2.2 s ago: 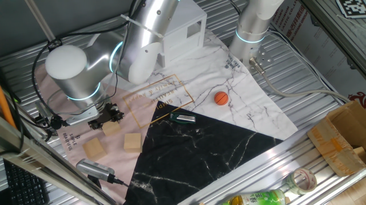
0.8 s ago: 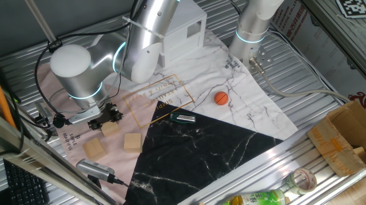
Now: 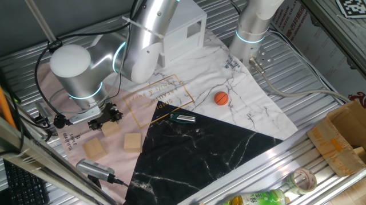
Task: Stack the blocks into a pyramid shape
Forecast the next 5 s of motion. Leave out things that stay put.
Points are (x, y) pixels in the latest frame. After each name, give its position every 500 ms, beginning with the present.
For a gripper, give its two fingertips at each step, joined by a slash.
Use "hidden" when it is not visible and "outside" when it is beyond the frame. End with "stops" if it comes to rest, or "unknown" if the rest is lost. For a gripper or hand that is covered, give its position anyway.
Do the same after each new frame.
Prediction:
gripper: (117, 123)/(103, 129) (117, 123)/(103, 129) (117, 123)/(103, 129) (117, 123)/(103, 129) (117, 123)/(103, 129) (117, 122)/(103, 128) (117, 122)/(104, 128) (119, 121)/(101, 128) (120, 120)/(101, 128) (120, 122)/(100, 130) (114, 129)/(94, 134)

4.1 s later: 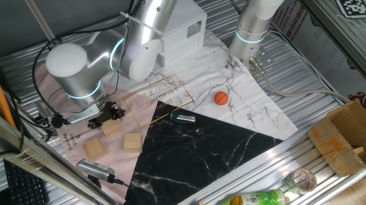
gripper: (120, 120)/(102, 128) (119, 124)/(99, 132) (114, 130)/(93, 134) (112, 134)/(92, 130) (108, 138)/(94, 127) (105, 140)/(96, 124) (102, 141)/(95, 125) (103, 141)/(95, 125) (105, 139)/(98, 123) (105, 139)/(98, 123) (103, 137)/(99, 127)

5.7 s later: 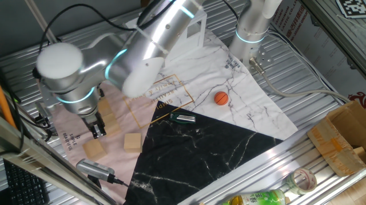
gripper: (101, 132)/(101, 132) (103, 133)/(102, 130) (103, 138)/(99, 127) (104, 138)/(99, 125) (104, 138)/(99, 125) (103, 139)/(98, 126) (104, 139)/(99, 126) (101, 141)/(95, 128) (94, 147)/(89, 134) (96, 149)/(91, 136) (95, 152)/(90, 139)

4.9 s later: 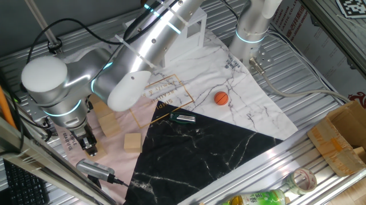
gripper: (95, 151)/(90, 138) (95, 152)/(91, 139) (95, 155)/(88, 138) (94, 158)/(86, 137) (93, 158)/(87, 141) (95, 158)/(88, 141) (96, 159)/(90, 142) (96, 159)/(91, 143) (96, 157)/(92, 144) (97, 157)/(93, 144) (100, 155)/(96, 142)

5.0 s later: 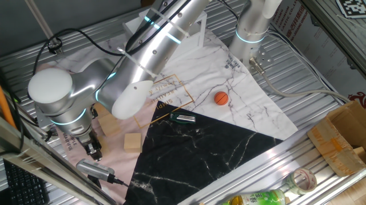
wooden cube block: (99, 148) (101, 146) (100, 146) (101, 146) (101, 146) (104, 145) (100, 142) (100, 139) (101, 136) stops
gripper: (100, 155)/(96, 142) (103, 153)/(98, 140) (102, 154)/(97, 141) (103, 154)/(98, 141) (103, 153)/(98, 140) (106, 152)/(101, 139) (102, 149)/(96, 136) (102, 143)/(97, 130) stops

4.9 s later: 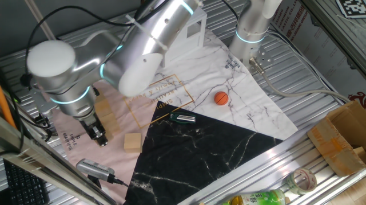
wooden cube block: (104, 135) (102, 137) (105, 138) (108, 138) (111, 139) (112, 139) (112, 139) (113, 138) (117, 134) (118, 131) (118, 130)
gripper: (104, 142)/(96, 130) (103, 144)/(96, 131) (107, 144)/(99, 131) (111, 146)/(101, 135) (118, 145)/(105, 137) (121, 143)/(105, 140) (122, 141)/(105, 141) (122, 138)/(106, 141) (125, 132)/(110, 137) (126, 130)/(111, 135) (126, 129)/(111, 135)

